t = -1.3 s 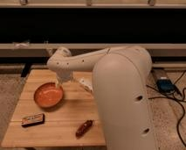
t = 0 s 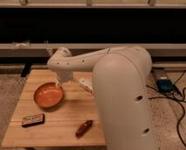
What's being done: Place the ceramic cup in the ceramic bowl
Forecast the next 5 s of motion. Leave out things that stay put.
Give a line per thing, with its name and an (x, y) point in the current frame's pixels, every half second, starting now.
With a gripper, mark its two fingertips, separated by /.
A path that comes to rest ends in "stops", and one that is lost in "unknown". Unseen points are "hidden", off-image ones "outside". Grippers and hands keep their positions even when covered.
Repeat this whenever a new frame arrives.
translucent white cup: hidden hidden hidden hidden hidden (108, 96) (108, 96) (108, 96) (105, 99) (103, 93) (95, 86)
robot's right gripper: (60, 89)/(78, 83) (60, 89)/(78, 83) (60, 89)/(78, 83) (66, 90)/(84, 85) (80, 93)/(99, 91) (86, 94)/(106, 93) (87, 98)/(106, 97) (87, 100)/(106, 100) (94, 102)/(103, 101) (98, 97)/(99, 97) (91, 89)/(92, 89)

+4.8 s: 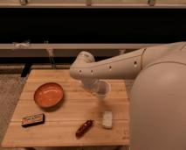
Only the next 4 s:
translucent white cup: (102, 89) (86, 82) (65, 78) (51, 82) (47, 86) (43, 88) (45, 90) hidden hidden
robot's right gripper: (96, 92)/(97, 92) (81, 85)/(82, 85) (60, 82)/(61, 81) (47, 87)/(48, 86) (43, 93)/(44, 92) (37, 97)/(43, 90) (35, 103)/(48, 87) (39, 102)/(52, 86) (39, 102)/(52, 86)

